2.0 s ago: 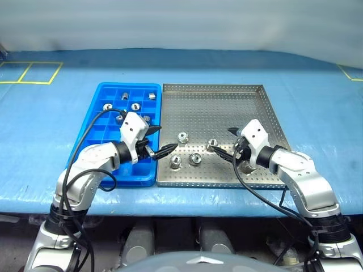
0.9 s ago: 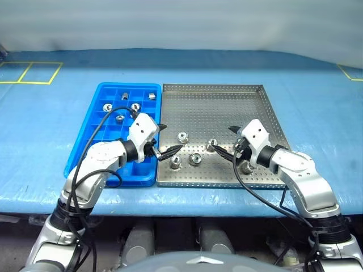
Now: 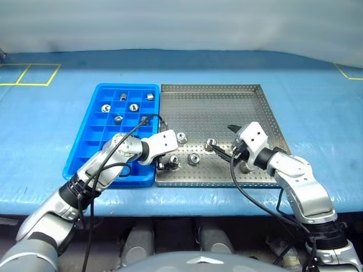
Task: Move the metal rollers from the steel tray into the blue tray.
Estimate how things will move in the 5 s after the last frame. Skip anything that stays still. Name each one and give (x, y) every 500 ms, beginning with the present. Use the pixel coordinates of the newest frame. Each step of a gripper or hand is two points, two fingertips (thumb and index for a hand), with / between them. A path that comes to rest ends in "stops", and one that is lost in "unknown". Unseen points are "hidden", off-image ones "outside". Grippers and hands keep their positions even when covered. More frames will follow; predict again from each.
metal roller: (174, 162) (173, 158) (172, 154) (172, 150) (170, 147) (169, 145) (168, 146) (172, 144) (176, 139) (183, 127) (183, 138)
metal roller: (181, 138) (180, 138) (180, 138) (179, 138) (178, 138) (176, 138) (175, 139) (178, 137) (182, 130) (186, 115) (187, 126)
metal roller: (193, 159) (193, 159) (193, 159) (192, 159) (190, 158) (188, 158) stops
metal roller: (210, 145) (209, 144) (209, 144) (208, 144) (206, 144) (203, 143) stops
left gripper: (170, 148)/(178, 166) (172, 152)/(176, 161) (173, 146)/(177, 151) (175, 139)/(178, 143) (173, 134)/(174, 142) (168, 135)/(167, 149) (167, 139)/(164, 156) (170, 138)/(168, 149) (174, 134)/(172, 143) (181, 123)/(181, 133) (181, 134)/(180, 143)
right gripper: (227, 126)/(210, 144) (228, 124)/(211, 143) (227, 123)/(209, 142) (225, 122)/(207, 141) (223, 121)/(205, 140) (225, 122)/(205, 139) (226, 121)/(206, 138) (227, 122)/(207, 138) (228, 121)/(207, 138) (225, 120)/(204, 131) (208, 118)/(192, 117)
hand on the right: outside outside outside (344, 249)/(339, 237) (349, 242)/(344, 229) (352, 212)/(346, 198) (330, 178)/(321, 162) (327, 178)/(325, 160) (324, 177)/(327, 158) (324, 177)/(328, 158) (325, 178)/(330, 160)

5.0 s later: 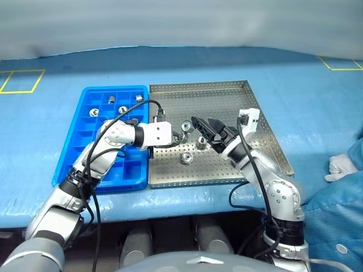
metal roller: (183, 138) (188, 131) (191, 134) (192, 132) (193, 128) (193, 123) (188, 126) (138, 118) (102, 129) (91, 133) (98, 134)
metal roller: (187, 126) (193, 121) (196, 123) (197, 118) (200, 112) (203, 105) (231, 92) (190, 148) (191, 141) (192, 138) (187, 137)
metal roller: (187, 158) (186, 158) (186, 158) (186, 158) (186, 158) (187, 158) (188, 158) (191, 159) (193, 159) (194, 159) (197, 159)
metal roller: (201, 143) (201, 143) (201, 143) (201, 143) (201, 143) (201, 143) (203, 143) (208, 144) (208, 145) (210, 145) (213, 146)
left gripper: (181, 134)/(180, 143) (187, 128)/(184, 137) (189, 131)/(187, 139) (192, 129)/(191, 137) (194, 126)/(195, 133) (195, 121)/(197, 129) (186, 125)/(189, 133) (135, 118)/(140, 125) (100, 127)/(106, 134) (87, 129)/(97, 135) (90, 124)/(111, 129)
right gripper: (208, 118)/(192, 117) (198, 120)/(191, 120) (198, 120)/(191, 121) (200, 114)/(192, 117) (202, 107)/(193, 111) (206, 99)/(195, 104) (238, 88)/(224, 91) (191, 141)/(181, 150) (193, 134)/(183, 143) (194, 132)/(184, 140) (189, 132)/(179, 140)
hand on the right: (325, 178)/(330, 160) (324, 178)/(330, 160) (324, 177)/(330, 159) (324, 177)/(330, 159) (324, 177)/(330, 159) (324, 178)/(331, 160) (326, 180)/(332, 162) (331, 185)/(338, 168) (332, 187)/(339, 170) (334, 189)/(341, 172) (338, 193)/(345, 177)

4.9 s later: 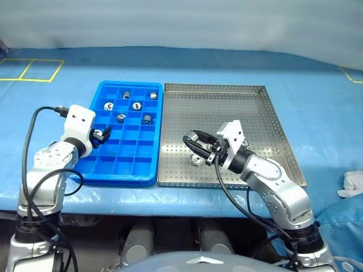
metal roller: (98, 134) (100, 133) (102, 132) (103, 131) (103, 131) (98, 134) (90, 138) (83, 142) stops
metal roller: (191, 137) (170, 140) (150, 143) (144, 144) (149, 148) hidden hidden hidden hidden hidden hidden
metal roller: (197, 159) hidden hidden hidden hidden (197, 161) (192, 159) (187, 158) (196, 157) (207, 155) (285, 142)
metal roller: (213, 146) (215, 146) (218, 147) (219, 147) (219, 147) (215, 147) (209, 145) (202, 144) (202, 144) (201, 146) (271, 135)
left gripper: (91, 124)/(111, 128) (88, 127)/(109, 134) (86, 131)/(106, 140) (89, 131)/(109, 142) (95, 131)/(114, 142) (121, 133)/(138, 147) (152, 140)/(167, 157) (183, 147)/(196, 167) (181, 148)/(193, 167) (180, 148)/(192, 167) (180, 146)/(192, 164)
right gripper: (193, 131)/(183, 139) (172, 134)/(163, 143) (152, 138)/(143, 146) (145, 137)/(136, 147) (147, 137)/(138, 150) (166, 133)/(156, 147) (193, 136)/(182, 150) (220, 140)/(208, 152) stops
hand on the right: (337, 193)/(345, 176) (340, 196)/(348, 180) (343, 200)/(351, 184) (344, 201)/(352, 186) (344, 202)/(352, 186) (311, 187)/(316, 174) (255, 162)/(254, 154) (200, 137)/(193, 133) (203, 146)/(190, 143) (212, 152)/(191, 152) (271, 133)/(251, 143)

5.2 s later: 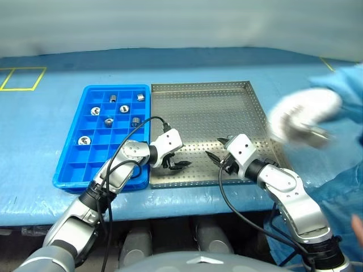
metal roller: (316, 137) (353, 182) (362, 215) (358, 212) hidden hidden (211, 168) (210, 167) (208, 167) stops
metal roller: (299, 130) (339, 178) (194, 112) hidden hidden (166, 141) (165, 141) (166, 141) (168, 140) (170, 138) (176, 136)
left gripper: (180, 144)/(192, 163) (180, 144)/(192, 163) (181, 144)/(191, 163) (182, 144)/(191, 162) (175, 133)/(185, 148) (168, 122)/(179, 136) (170, 128)/(174, 144) (171, 134)/(171, 150) (169, 135)/(165, 145) (170, 133)/(167, 142) (173, 130)/(171, 140)
hand on the right: (295, 126)/(275, 139) (342, 180)/(332, 192) (189, 112)/(183, 112) (175, 112)/(168, 112) (230, 128)/(216, 126) (237, 141)/(220, 139) (245, 155)/(234, 151) (336, 179)/(326, 168) (335, 184)/(320, 169) (335, 184)/(318, 167) (334, 184)/(318, 167)
hand on the left: (355, 217)/(362, 224) (359, 201)/(362, 197) (355, 214)/(362, 218) (348, 211)/(360, 216) (351, 206)/(359, 212) (358, 210)/(362, 216) (357, 232)/(362, 237) (356, 266)/(362, 269) outside outside outside

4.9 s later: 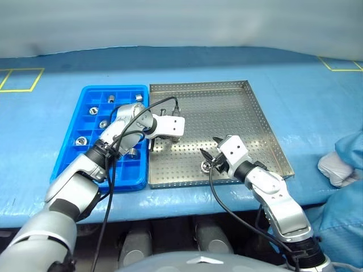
metal roller: (81, 142) (80, 142) (79, 143) (79, 143) (78, 143) hidden (106, 130) (113, 127) hidden hidden (86, 139)
metal roller: (132, 153) (131, 153) hidden hidden (130, 154) (136, 152) (152, 148) (158, 147) hidden hidden (193, 144)
metal roller: (206, 167) (206, 167) (206, 167) (205, 168) (205, 168) (212, 169) (224, 175) (228, 177) (227, 177) (221, 174) (211, 169)
metal roller: (175, 137) (178, 135) (178, 135) (178, 135) (179, 119) (124, 115) (91, 145) (87, 155) hidden hidden (79, 170)
left gripper: (173, 130)/(171, 138) (175, 129)/(173, 147) (179, 129)/(178, 144) (179, 131)/(176, 139) (177, 116)/(180, 125) (121, 114)/(129, 124) (88, 143)/(98, 151) (93, 148)/(106, 156) (116, 134)/(136, 141) (162, 131)/(179, 146) (190, 138)/(200, 157)
right gripper: (213, 138)/(200, 148) (213, 139)/(201, 150) (213, 139)/(201, 150) (213, 140)/(201, 150) (205, 143)/(193, 154) (197, 138)/(185, 150) (185, 137)/(176, 151) (176, 142)/(170, 158) (182, 142)/(174, 157) (202, 146)/(192, 160) (219, 150)/(207, 163)
hand on the right: (335, 185)/(319, 167) (331, 183)/(315, 165) (330, 182)/(314, 165) (328, 181)/(313, 164) (328, 181)/(313, 164) (335, 188)/(319, 172) (260, 142)/(248, 138) (183, 121)/(177, 118) (209, 132)/(201, 129) (270, 154)/(259, 148) (339, 174)/(325, 159)

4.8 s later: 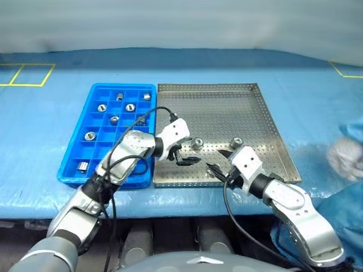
metal roller: (90, 137) (80, 143) (75, 145) (79, 143) hidden hidden hidden hidden (93, 135) stops
metal roller: (197, 144) (187, 144) (182, 144) (182, 136) (157, 131) (124, 129) hidden hidden hidden hidden hidden
metal roller: (213, 170) (206, 168) (203, 167) (205, 168) hidden hidden hidden hidden (213, 167) (207, 155) (200, 142)
metal roller: (83, 167) (73, 174) (70, 177) (72, 174) hidden hidden hidden hidden hidden hidden hidden
left gripper: (191, 139)/(201, 159) (188, 137)/(198, 153) (184, 137)/(192, 147) (183, 132)/(190, 139) (157, 126)/(165, 133) (126, 125)/(135, 132) (142, 129)/(152, 140) (158, 133)/(170, 149) (173, 141)/(184, 159) (165, 138)/(177, 155) (157, 135)/(171, 152)
right gripper: (218, 151)/(206, 163) (220, 150)/(208, 162) (219, 149)/(206, 161) (216, 147)/(203, 159) (202, 145)/(191, 158) (188, 146)/(178, 161) (199, 147)/(189, 161) (210, 148)/(200, 161) (217, 151)/(206, 163) (208, 141)/(198, 153) (200, 132)/(191, 142)
hand on the right: (344, 175)/(330, 160) (332, 173)/(318, 157) (328, 172)/(313, 155) (331, 177)/(316, 158) (338, 184)/(325, 165) (346, 196)/(337, 175) outside outside outside outside outside

